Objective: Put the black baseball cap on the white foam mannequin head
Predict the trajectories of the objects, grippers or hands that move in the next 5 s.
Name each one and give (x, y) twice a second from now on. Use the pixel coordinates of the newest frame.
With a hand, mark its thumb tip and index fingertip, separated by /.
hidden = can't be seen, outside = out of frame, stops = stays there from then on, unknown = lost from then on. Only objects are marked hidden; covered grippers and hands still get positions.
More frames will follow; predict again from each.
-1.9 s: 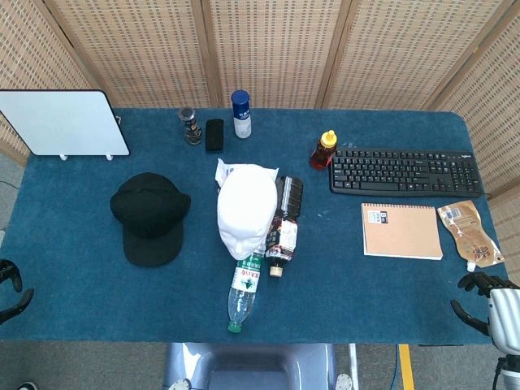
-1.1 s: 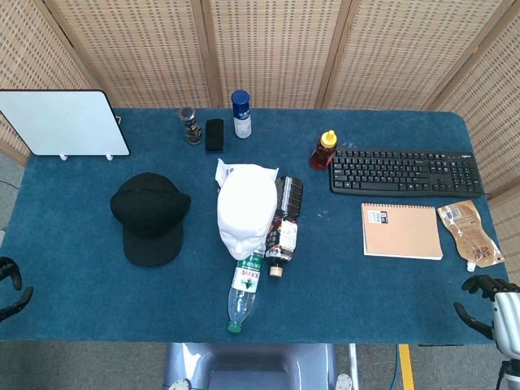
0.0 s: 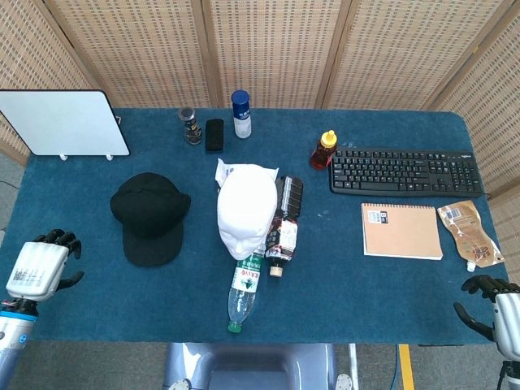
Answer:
black baseball cap: (150, 219) (150, 219) (150, 219) (150, 219) (150, 219) (150, 217) (152, 212) (155, 195) (155, 181) (155, 173) (156, 169)
left robot hand: (82, 273)/(78, 258) (112, 269)/(106, 263) (132, 275)/(125, 266) (134, 271)/(128, 257) (147, 267)/(141, 254) (150, 262)/(146, 251) (153, 254)/(150, 244) (157, 232)/(153, 219) (156, 209)/(152, 195) (157, 199)/(153, 184) (156, 198)/(152, 182)
right robot hand: (456, 304)/(462, 288) (464, 308)/(471, 292) (466, 310)/(474, 295) (468, 312)/(476, 297) (470, 313)/(478, 298) (473, 314)/(481, 298) (478, 315)/(487, 300) (487, 316)/(496, 301) (498, 317)/(508, 301) stops

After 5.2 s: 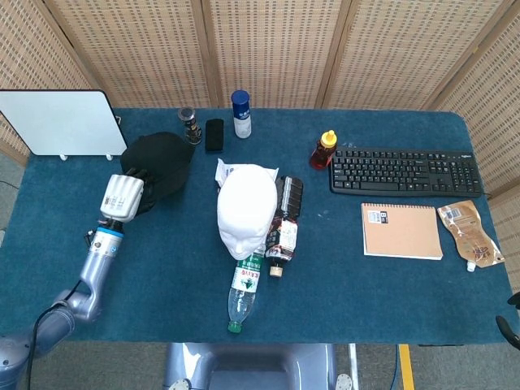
black baseball cap: (157, 167) (158, 149) (176, 148) (210, 171) (224, 190) (238, 192) (236, 202) (242, 202) (242, 207) (241, 214) (240, 215)
left robot hand: (154, 197)/(150, 180) (147, 183)/(142, 166) (156, 190)/(156, 175) (180, 217)/(183, 206) (197, 239)/(198, 231) (215, 241)/(218, 233) (215, 254)/(217, 246) (217, 242)/(217, 233) (219, 250)/(220, 241) (215, 248)/(218, 239) (184, 247)/(195, 226)

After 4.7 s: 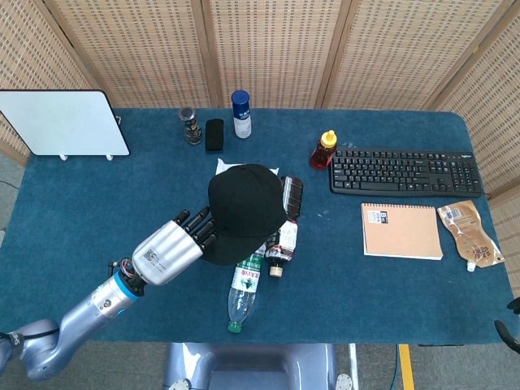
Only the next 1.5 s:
left robot hand: (210, 248)/(214, 237) (167, 247)/(181, 219) (98, 261)/(102, 233) (40, 284)/(31, 263)
right robot hand: (496, 321)/(507, 306) (492, 319)/(502, 303) (485, 317)/(495, 301) (474, 314)/(482, 298)

